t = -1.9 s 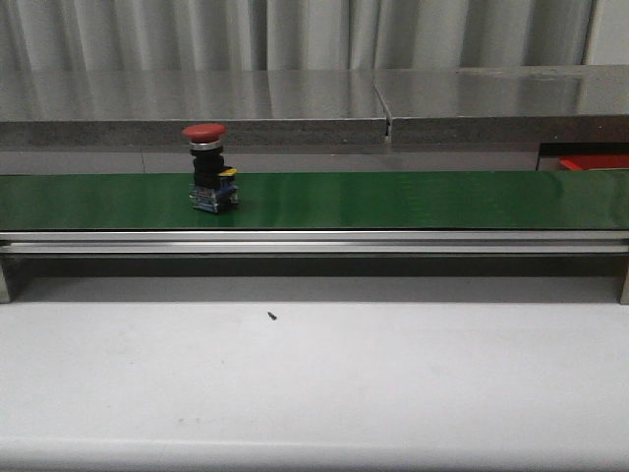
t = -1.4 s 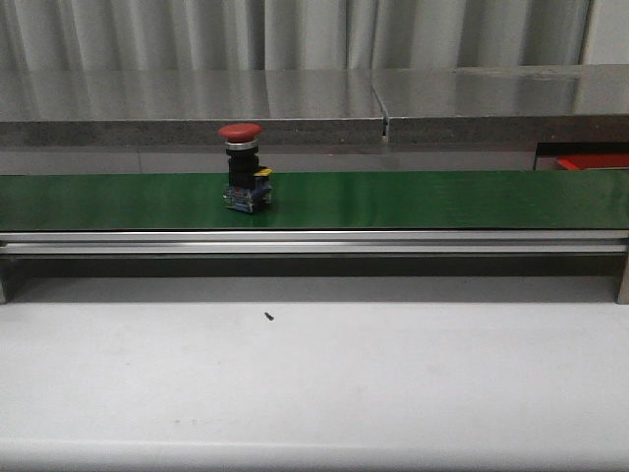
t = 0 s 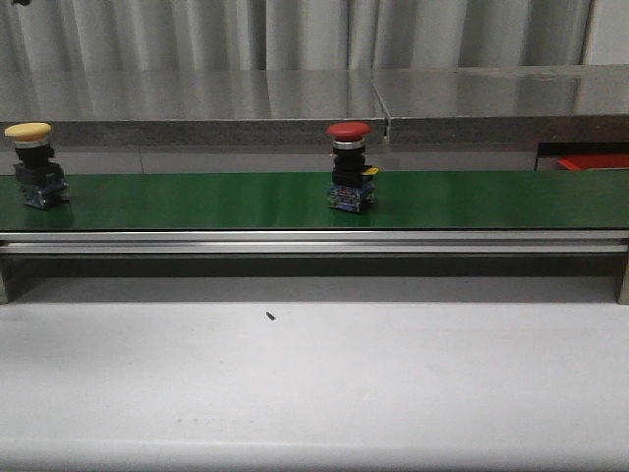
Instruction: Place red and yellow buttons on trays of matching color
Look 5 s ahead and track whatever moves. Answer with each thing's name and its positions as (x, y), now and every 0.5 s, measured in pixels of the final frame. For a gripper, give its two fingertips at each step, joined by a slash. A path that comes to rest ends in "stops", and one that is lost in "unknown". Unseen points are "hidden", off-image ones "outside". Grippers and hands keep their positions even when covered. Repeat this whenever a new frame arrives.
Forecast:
red button with yellow tab: (351, 167) (392, 167) (430, 167) (468, 166) (507, 165) (546, 165) (570, 165) hidden hidden hidden hidden
yellow push button: (36, 165) (76, 165) (111, 165) (146, 165) (181, 164) (219, 164) (257, 164) (295, 163) (332, 163) (371, 162) (408, 162)
robot's right gripper: outside outside outside outside (609, 148)/outside (544, 161)/(600, 157) (583, 123)/(618, 121) outside outside outside outside

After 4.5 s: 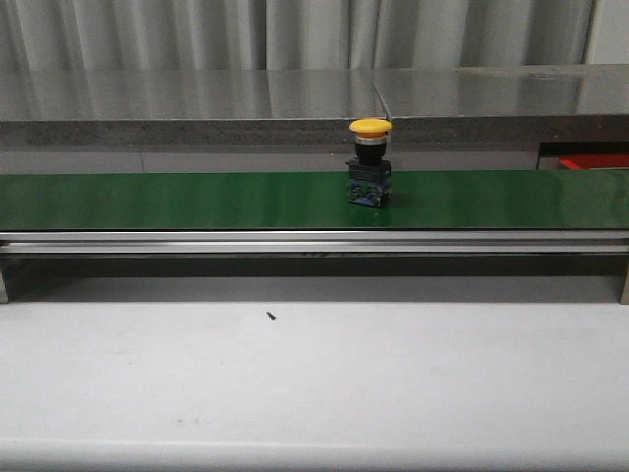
yellow push button: (371, 162) (408, 162) (445, 162) (476, 162) (516, 161) (555, 161) (589, 160) (613, 160) hidden hidden hidden
robot's right gripper: outside outside outside outside outside outside (622, 142)/outside (612, 155)/outside outside outside outside

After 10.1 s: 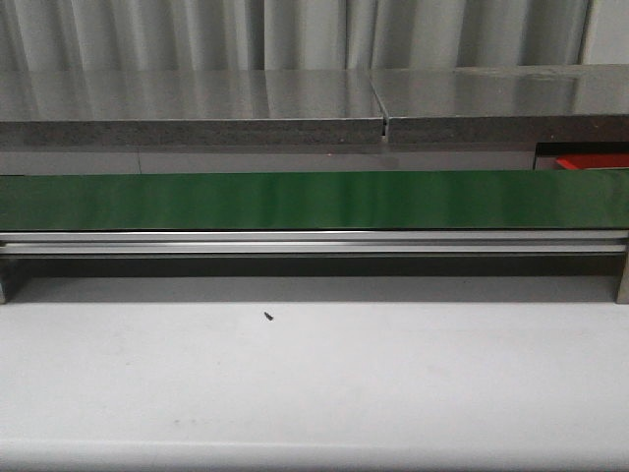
red push button: hidden hidden hidden hidden hidden hidden hidden hidden hidden (7, 168) (35, 167)

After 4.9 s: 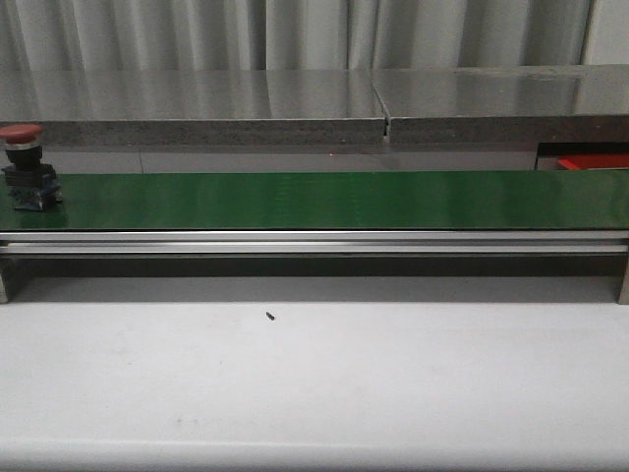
red push button: (28, 167) (62, 167) (99, 167) (136, 166) (172, 166) (209, 166) (244, 165) (281, 165) (319, 165) (357, 165) (394, 165)
yellow button with yellow tab: hidden hidden hidden hidden hidden hidden hidden hidden (1, 166) (20, 166) (52, 165)

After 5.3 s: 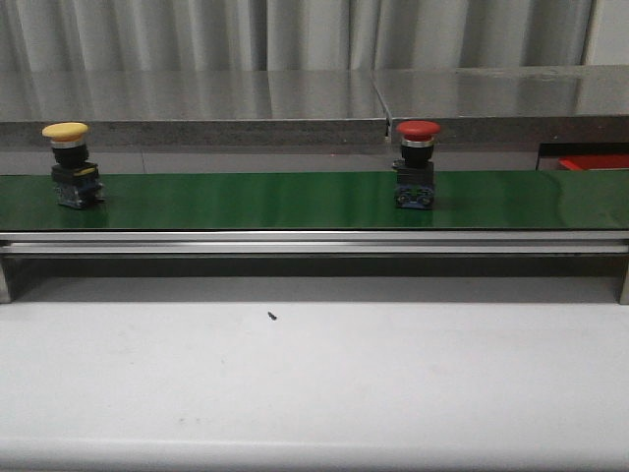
red push button: (416, 165) (451, 164) (491, 164) (533, 160) (577, 154) hidden hidden hidden hidden hidden hidden
yellow button with yellow tab: (73, 165) (106, 165) (142, 165) (179, 164) (216, 164) (252, 164) (288, 163) (324, 163) (359, 163) (393, 163) (427, 162)
robot's right gripper: outside outside (626, 109)/outside (527, 143)/(584, 143) (548, 160)/(581, 160) outside outside outside outside outside outside

